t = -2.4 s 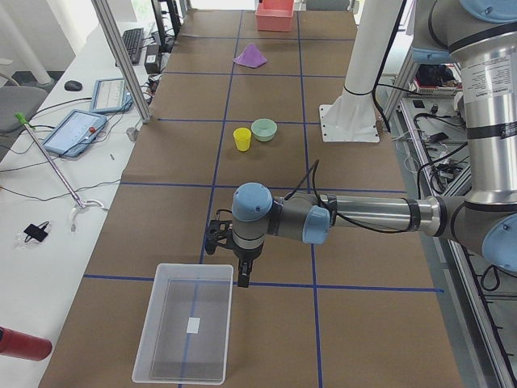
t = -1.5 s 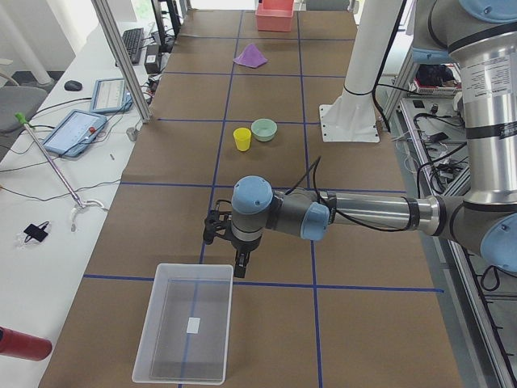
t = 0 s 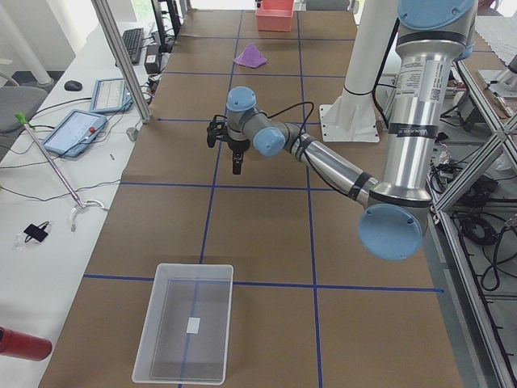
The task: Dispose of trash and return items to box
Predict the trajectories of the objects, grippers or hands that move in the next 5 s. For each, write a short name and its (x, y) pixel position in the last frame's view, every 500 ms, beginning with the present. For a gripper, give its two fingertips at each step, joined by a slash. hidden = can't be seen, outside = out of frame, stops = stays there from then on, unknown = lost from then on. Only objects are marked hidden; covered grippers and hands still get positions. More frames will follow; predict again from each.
yellow cup: hidden hidden hidden (242, 139) (242, 139) (240, 137) (230, 159) (207, 220) (184, 280) (182, 292) (182, 296)
robot's left gripper: (236, 174)/(239, 155) (243, 153)/(243, 137) (247, 148)/(246, 134) (241, 150)/(241, 136) (244, 152)/(244, 141) (244, 144)/(244, 144) (234, 150)/(234, 149) (210, 212)/(210, 211) (175, 288)/(175, 287) (168, 315)/(168, 314) (175, 316)/(176, 315)

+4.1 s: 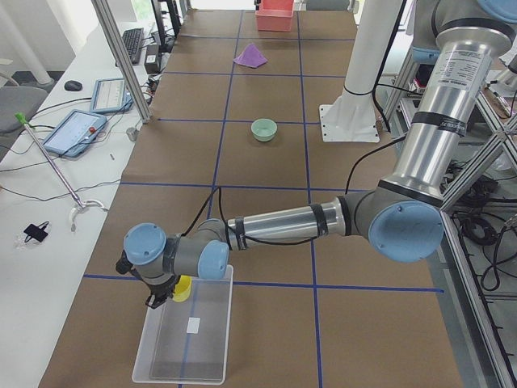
yellow cup: (181, 289) (182, 293) (183, 297) stops
robot's left gripper: (171, 296)/(172, 295) (169, 315)/(169, 315) (176, 315)/(177, 315) (181, 311)/(181, 310) (172, 300)/(181, 282) (153, 278)/(167, 250) (192, 207)/(197, 183) (247, 154)/(246, 136) (267, 143)/(265, 128) (266, 144)/(263, 131) (266, 142)/(265, 135)

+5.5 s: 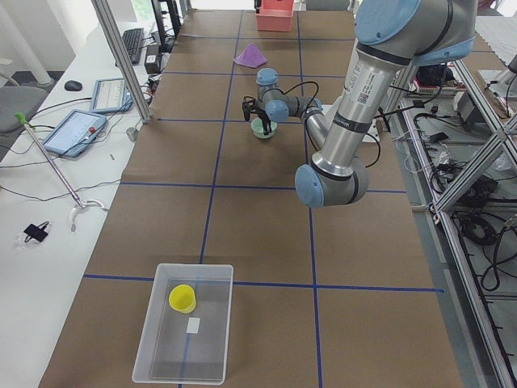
pale green bowl: (263, 127) (257, 140) hidden hidden hidden (194, 331) (196, 336) (200, 349) (202, 356) stops
robot's left gripper: (266, 135)/(266, 135) (259, 146)/(259, 145) (230, 211)/(231, 210) (178, 289)/(179, 289) (181, 334)/(181, 333) (192, 354)/(192, 354) (197, 358)/(197, 358) (199, 366)/(200, 362) (187, 361)/(191, 341) (162, 304)/(166, 280) (190, 224)/(192, 204)

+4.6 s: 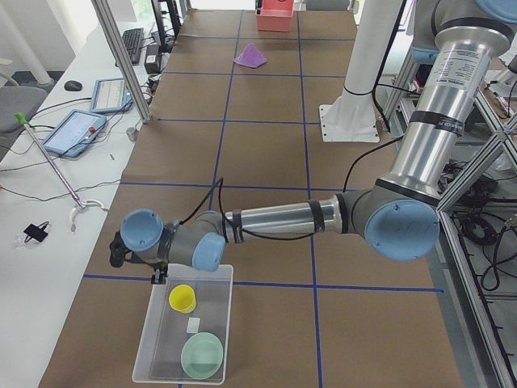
purple cloth: (250, 57) (250, 57) (250, 57) (250, 57) (252, 43) (254, 29) (257, 14) (263, 12) (270, 12) (275, 12) (275, 14)
robot's left gripper: (165, 278)/(168, 256) (199, 213)/(199, 194) (213, 203)/(212, 185) stops
robot's right gripper: (259, 16)/(257, 12) (260, 27)/(259, 22) (255, 43)/(251, 37) (254, 50)/(249, 44) (253, 51)/(251, 49) (251, 36)/(251, 35) (257, 8)/(257, 8) outside outside outside outside

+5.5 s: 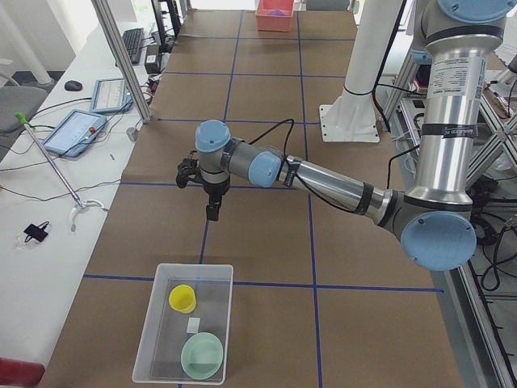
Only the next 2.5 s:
robot's left gripper: (215, 219)/(222, 195) (215, 227)/(223, 204) (218, 237)/(229, 214) (219, 233)/(230, 210) (222, 228)/(233, 205) (221, 227)/(233, 203)

